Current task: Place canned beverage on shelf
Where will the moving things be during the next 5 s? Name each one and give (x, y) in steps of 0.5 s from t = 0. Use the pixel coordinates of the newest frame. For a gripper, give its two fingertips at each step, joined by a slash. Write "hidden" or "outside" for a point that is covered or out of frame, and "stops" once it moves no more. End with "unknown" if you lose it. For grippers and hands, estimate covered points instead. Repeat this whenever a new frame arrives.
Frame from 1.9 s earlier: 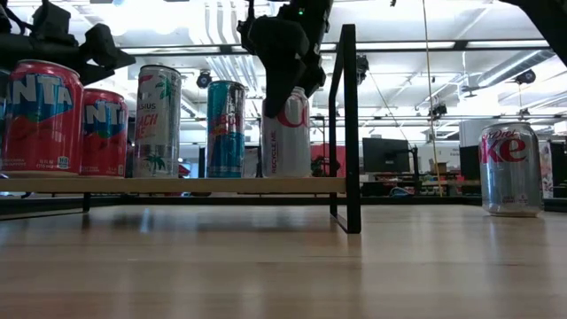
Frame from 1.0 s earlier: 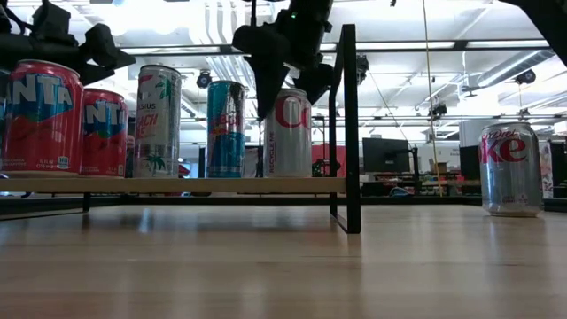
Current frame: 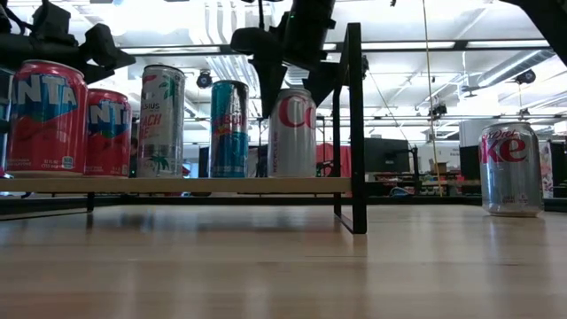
robot's right gripper: (262, 107)/(292, 118) (260, 106)/(295, 118) (260, 106)/(295, 119) (259, 105)/(293, 117) (264, 78)/(283, 95) (299, 67)/(289, 85) (310, 71)/(280, 81) (311, 80)/(273, 85) (306, 85)/(268, 87) (313, 86)/(277, 91) (307, 65)/(271, 69)

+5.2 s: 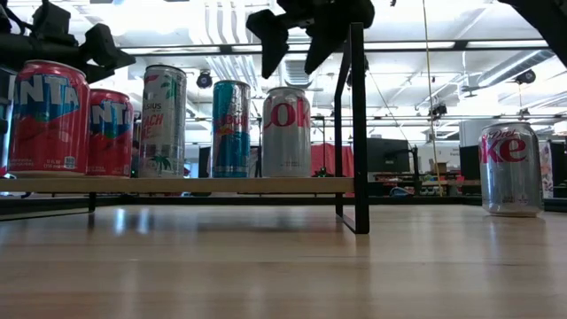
silver Diet Coke can: (510, 169) (510, 169) (510, 169) (510, 169) (510, 169) (510, 169) (510, 169) (511, 169) (515, 169) (502, 166) (484, 158)
robot's right gripper: (299, 65)/(264, 68) (305, 52)/(294, 62) (334, 45)/(362, 59) (417, 75)/(464, 81) (460, 99)/(522, 91) (413, 75)/(466, 84) (455, 107)/(517, 97) (467, 131)/(533, 118) (472, 157)/(538, 147) (469, 163)/(522, 158) (447, 141)/(497, 142)

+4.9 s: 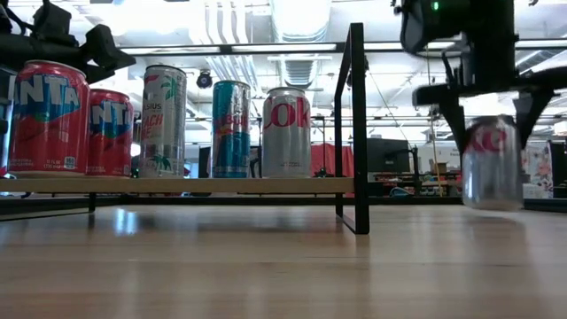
silver Diet Coke can: (492, 163) (458, 138) (455, 128) (500, 105) (469, 93) (420, 84) (366, 73) (304, 60) (275, 74) (272, 100) (274, 111)
robot's right gripper: (454, 151)/(504, 151) (415, 120)/(459, 126) (405, 102)/(451, 110) (435, 59)/(491, 82) outside/(461, 55) outside/(375, 53) outside/(309, 29) outside/(262, 26) (256, 4)/(249, 44) (248, 57)/(259, 83) (253, 65)/(271, 91)

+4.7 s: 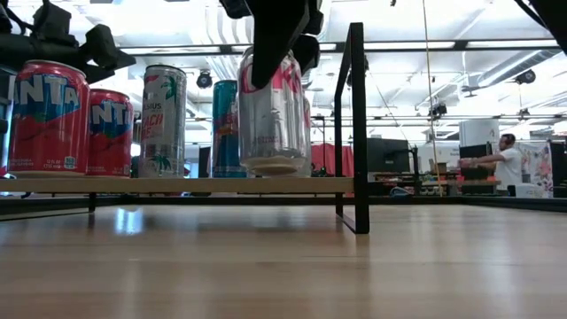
silver Diet Coke can: (272, 110) (276, 112) (279, 113) (282, 115) stops
robot's right gripper: (248, 61)/(263, 88) (255, 68)/(274, 92) (255, 64)/(281, 89) (257, 64)/(285, 85) (265, 47)/(292, 73) (284, 9)/(307, 47) outside outside outside outside outside

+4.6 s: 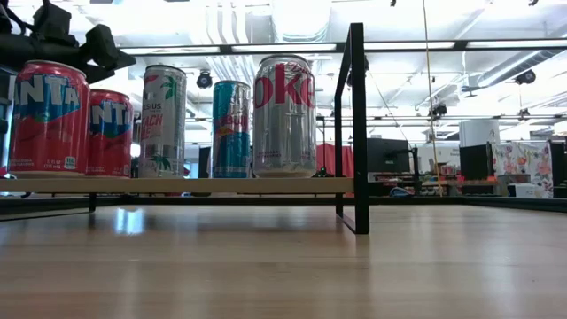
blue Red Bull can: hidden hidden hidden hidden hidden (560, 115) (460, 116) (389, 118) (375, 120) (372, 124) (369, 134)
robot's right gripper: outside outside outside outside outside outside (400, 1)/(450, 47) (349, 8)/(370, 62) (354, 2)/(366, 57) (342, 23)/(359, 71) (343, 28)/(363, 85)

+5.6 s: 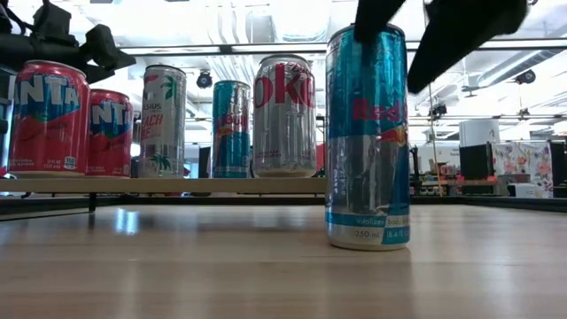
blue Red Bull can: (367, 136) (367, 136) (367, 136) (367, 136) (364, 136) (347, 135) (321, 132) (274, 134) (207, 139) (195, 138) (195, 138)
robot's right gripper: outside/(391, 66) outside/(386, 61) (308, 61)/(379, 106) (304, 72)/(373, 111) (288, 63)/(353, 102) (264, 54)/(329, 97) (237, 40)/(307, 94) (195, 44)/(264, 85) (127, 36)/(196, 80) (123, 31)/(190, 74) (150, 29)/(220, 79)

